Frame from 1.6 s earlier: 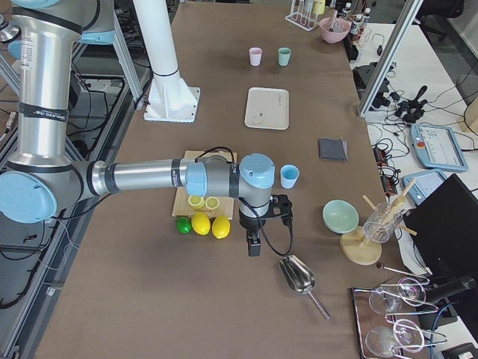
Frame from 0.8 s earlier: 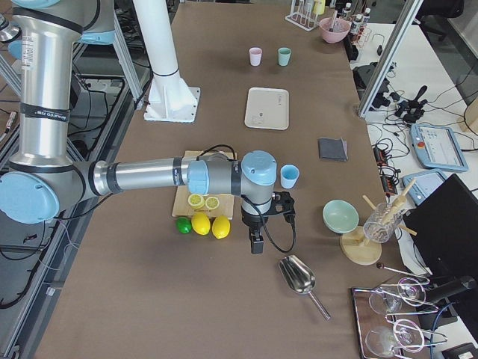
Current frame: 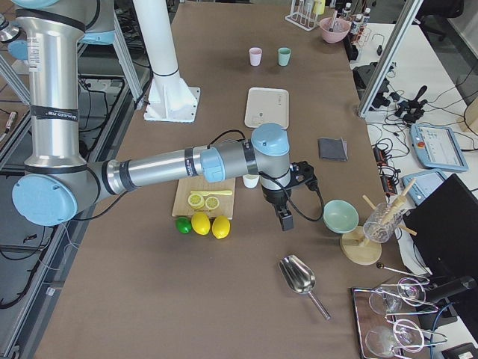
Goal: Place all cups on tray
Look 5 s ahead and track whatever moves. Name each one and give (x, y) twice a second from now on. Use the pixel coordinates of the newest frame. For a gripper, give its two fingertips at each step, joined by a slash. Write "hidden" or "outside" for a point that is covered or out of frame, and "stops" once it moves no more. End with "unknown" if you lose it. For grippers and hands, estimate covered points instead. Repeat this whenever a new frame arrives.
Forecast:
green cup: (285, 56) (285, 56) (285, 56) (285, 56) (285, 56) (285, 56) (286, 59) (287, 62) (285, 71) (282, 82) (280, 87)
robot's left gripper: outside outside outside/(285, 1) (285, 18)/(283, 22) (287, 38)/(285, 44) (286, 45)/(285, 50) (285, 49)/(285, 49) (289, 53)/(289, 53) (287, 66)/(287, 66) (281, 77)/(281, 77) (281, 78)/(281, 79)
robot's right gripper: (275, 206)/(285, 229) (277, 206)/(287, 228) (286, 185)/(291, 207) (285, 161)/(290, 180) (285, 160)/(289, 178) (284, 160)/(289, 179) (285, 160)/(289, 179) (285, 160)/(289, 179) stops

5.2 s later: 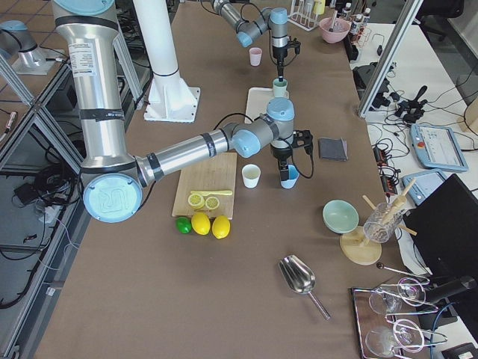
white cup: (251, 176) (251, 176) (251, 176) (251, 176) (253, 175) (258, 155) (259, 130) (254, 113) stops
robot's left gripper: (281, 77)/(280, 80) (284, 64)/(284, 71) (291, 50)/(289, 58) (291, 50)/(290, 57) (291, 49)/(290, 57) (292, 45)/(291, 52) (292, 34)/(289, 41) (291, 33)/(288, 40) (291, 33)/(288, 40) (282, 29)/(280, 37) (265, 33)/(263, 41)
robot's right gripper: (281, 160)/(284, 179) (273, 161)/(274, 180) (254, 169)/(255, 187) (249, 176)/(250, 191) (254, 178)/(254, 180) (261, 159)/(261, 159) (259, 128)/(259, 128) (253, 113)/(253, 113) (255, 109)/(254, 114) (266, 103)/(264, 116) (286, 110)/(285, 124)

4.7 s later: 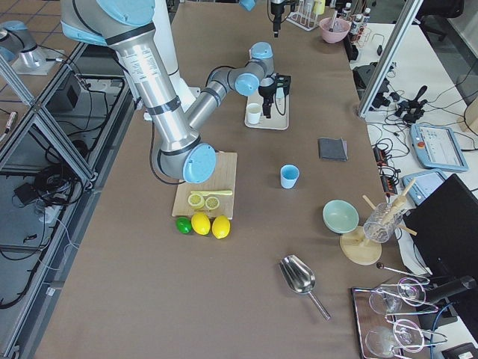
pink cup: hidden hidden (255, 56) (256, 60) (256, 69) (256, 77) (258, 82) stops
blue cup: (289, 177) (289, 177) (289, 177) (289, 177) (289, 177) (289, 177) (289, 177) (289, 177) (289, 177) (290, 171) (292, 161)
robot's left gripper: (277, 29)/(274, 36) (261, 38)/(259, 45) (257, 44)/(255, 50) (255, 49)/(255, 49) (256, 57)/(256, 57) (255, 68)/(255, 68) (259, 76)/(259, 76) (260, 74)/(259, 78) (269, 57)/(267, 65) (275, 50)/(274, 57) (279, 44)/(278, 51)
robot's right gripper: (272, 104)/(270, 118) (291, 113)/(291, 129) (299, 122)/(301, 138) (300, 130)/(303, 147) (302, 145)/(306, 162) (306, 159)/(311, 176) (305, 163)/(310, 180) (300, 165)/(305, 183) (295, 171)/(298, 187) (287, 177)/(288, 187) (289, 171)/(289, 172)

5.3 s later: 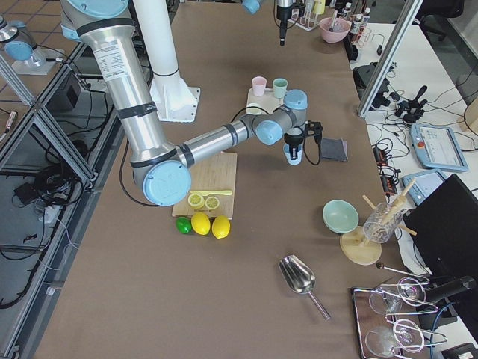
blue cup: (293, 153) (286, 134) (280, 114) stops
robot's left gripper: (285, 32)/(284, 39) (289, 14)/(286, 22) (289, 12)/(286, 20) (289, 12)/(286, 20) (289, 5)/(286, 13) outside outside outside outside stops
robot's right gripper: (294, 151)/(294, 151) (286, 129)/(286, 129) (277, 115)/(276, 115) (280, 108)/(279, 115) (296, 107)/(295, 122) (310, 138)/(315, 156) (311, 174)/(317, 196) (281, 214)/(284, 239) (271, 224)/(273, 249) (273, 223)/(276, 249) (269, 229)/(273, 255)

